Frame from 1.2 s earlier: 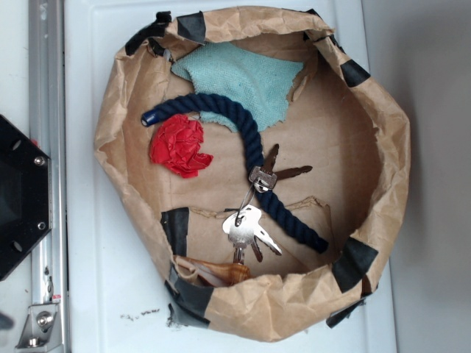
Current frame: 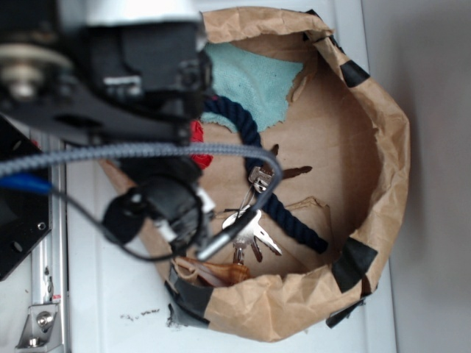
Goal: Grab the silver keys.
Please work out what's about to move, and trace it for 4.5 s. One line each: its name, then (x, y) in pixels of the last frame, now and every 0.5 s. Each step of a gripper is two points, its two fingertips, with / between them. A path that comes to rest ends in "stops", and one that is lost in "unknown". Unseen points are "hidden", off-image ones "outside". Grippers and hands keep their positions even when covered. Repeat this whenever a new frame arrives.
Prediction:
silver keys on a ring: (258, 206) (258, 206) (258, 206) (258, 206) (258, 206) (258, 207) (268, 221) (286, 232) (290, 188) (262, 191)
black robot gripper: (193, 219)/(118, 140) (222, 201)/(138, 121) (255, 194)/(168, 120) (294, 205)/(212, 146) (284, 231)/(221, 182) (279, 237)/(240, 203) (275, 235)/(264, 224) (285, 232)/(276, 222) (287, 185)/(278, 176) (259, 190)/(251, 182)

